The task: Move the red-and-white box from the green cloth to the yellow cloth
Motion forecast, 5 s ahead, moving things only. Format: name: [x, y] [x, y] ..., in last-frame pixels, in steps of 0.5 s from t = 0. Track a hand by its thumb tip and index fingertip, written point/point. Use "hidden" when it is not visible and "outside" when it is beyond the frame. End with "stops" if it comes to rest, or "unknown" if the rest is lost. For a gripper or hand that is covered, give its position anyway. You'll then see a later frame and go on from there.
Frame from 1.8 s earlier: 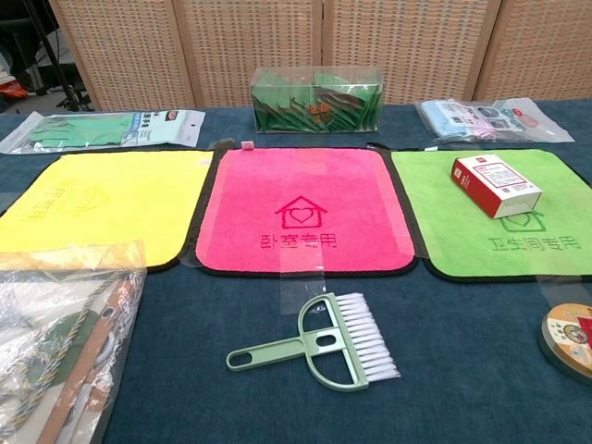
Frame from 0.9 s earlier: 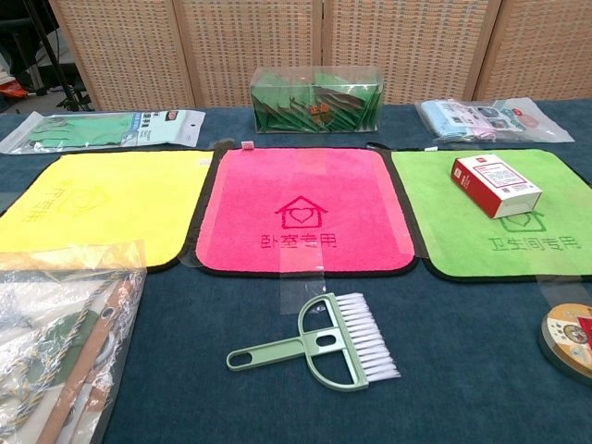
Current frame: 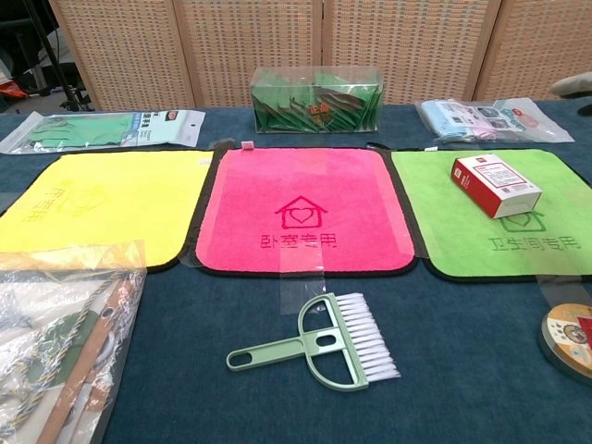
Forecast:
red-and-white box: [496, 186] [496, 186] [496, 186] [496, 186] [487, 186] [449, 190] [414, 196] [374, 204] [329, 216] [300, 226] [293, 228]
right robot hand: [590, 93]/[552, 89] [527, 85]/[475, 80] [552, 113]/[503, 109] [549, 135]/[501, 132] [536, 156]/[489, 152] [497, 167]/[450, 162] [462, 175]/[416, 169] [420, 186]/[375, 179] [372, 199]/[329, 190] [343, 209]/[301, 200] [418, 192]/[362, 182]

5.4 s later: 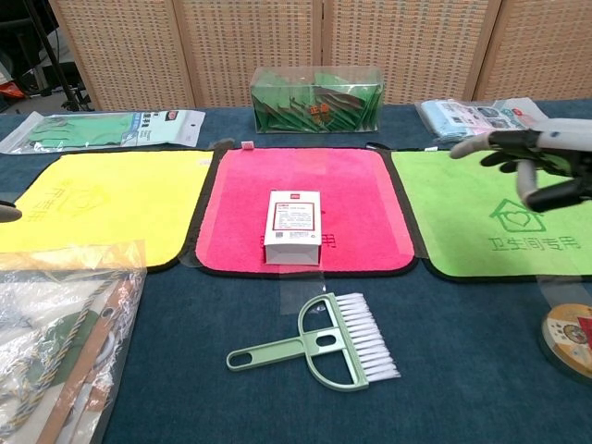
red-and-white box: [293, 228] [293, 228] [293, 228] [293, 228] [293, 228] [277, 223] [237, 208] [194, 190] [179, 186] [179, 186] [169, 186]
left robot hand: [0, 319]/[19, 215] [11, 302]/[84, 201] [154, 188]/[233, 158] [276, 183]/[345, 190] [291, 215]/[352, 228] [246, 221]/[307, 232] [189, 214]/[252, 224] [125, 201]/[185, 212] [92, 179]/[155, 185] [138, 166]/[198, 168] [167, 184]/[220, 187]

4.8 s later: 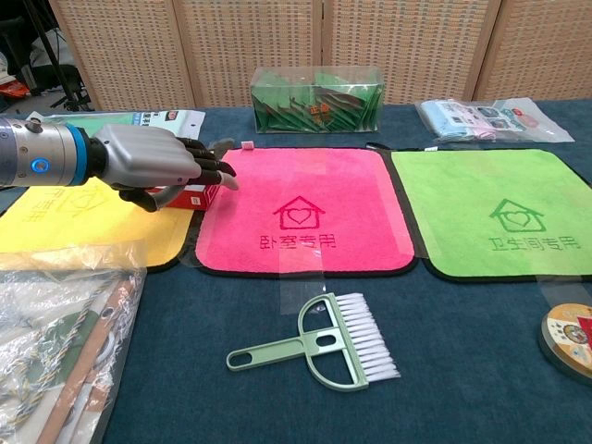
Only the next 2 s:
red-and-white box: [179, 186] [155, 186] [114, 190] [105, 191] [105, 191]
left robot hand: [182, 185]/[236, 188] [144, 182]/[197, 185] [63, 176]/[126, 178] [9, 142]/[80, 123] outside

